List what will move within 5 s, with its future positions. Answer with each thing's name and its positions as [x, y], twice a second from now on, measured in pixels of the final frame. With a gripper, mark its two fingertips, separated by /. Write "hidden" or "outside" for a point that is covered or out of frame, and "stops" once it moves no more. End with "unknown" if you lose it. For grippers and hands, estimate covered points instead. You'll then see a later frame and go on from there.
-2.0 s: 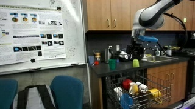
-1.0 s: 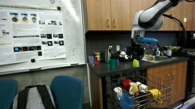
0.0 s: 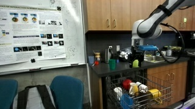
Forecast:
gripper: [139, 67]/[131, 68] [137, 73]/[130, 75] [135, 78]/[128, 81] [132, 81]/[124, 84] [131, 86]/[124, 89] [132, 88]/[124, 92] [133, 90]/[125, 93] [134, 91]/[126, 94] [135, 92]/[127, 95] [134, 92]/[127, 95] [133, 94]/[127, 96]

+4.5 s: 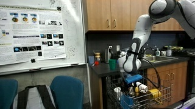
gripper: [134, 92]/[127, 95] [133, 94]/[127, 96] [132, 94]/[127, 97] [131, 95]/[127, 97] [131, 95]/[127, 97] [130, 96]/[128, 97] [130, 96]/[129, 97] [129, 93]/[128, 94] [129, 88]/[127, 89] [130, 82]/[128, 82] [133, 80]/[130, 81]

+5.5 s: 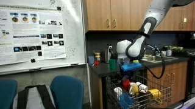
gripper: [130, 82]/[122, 84] [131, 87]/[122, 89] [132, 89]/[123, 90] [133, 91]/[125, 92] [132, 93]/[124, 94] [132, 94]/[124, 95] [131, 95]/[123, 96] [131, 96]/[123, 97] stops

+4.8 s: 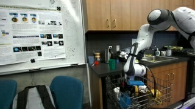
blue bowl: [125, 101] [125, 101] [125, 100] [125, 100] [125, 100] [125, 100] [125, 100] [125, 100] [125, 98] [125, 95] [124, 86]
gripper: [131, 97]/[123, 97] [130, 97]/[122, 97] [131, 99]/[123, 99] [131, 99]/[123, 99] [131, 98]/[123, 99] [131, 98]/[123, 99] [130, 98]/[123, 99] [130, 99]/[125, 99] [130, 98]/[126, 98] [129, 92]/[126, 93] [129, 84]/[126, 85]

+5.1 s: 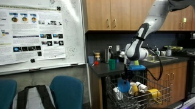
blue bowl: [124, 85] [128, 103] stops
gripper: [129, 83]/[126, 83] [128, 73]/[125, 73] [130, 72]/[125, 72] [132, 76]/[124, 77] [134, 83]/[125, 84] [137, 89]/[128, 90] [138, 93]/[129, 95] [135, 92]/[126, 93] [134, 91]/[126, 92] [132, 92]/[124, 93] [134, 94]/[126, 95]

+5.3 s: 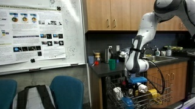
gripper: [134, 95]/[125, 97] [133, 95]/[125, 97] [134, 95]/[126, 97] [133, 98]/[128, 100] [134, 98]/[127, 100] [134, 98]/[127, 100] [130, 99]/[127, 100] [129, 99]/[127, 100] [129, 99]/[127, 100] [129, 99]/[127, 100] [132, 98]/[126, 99]

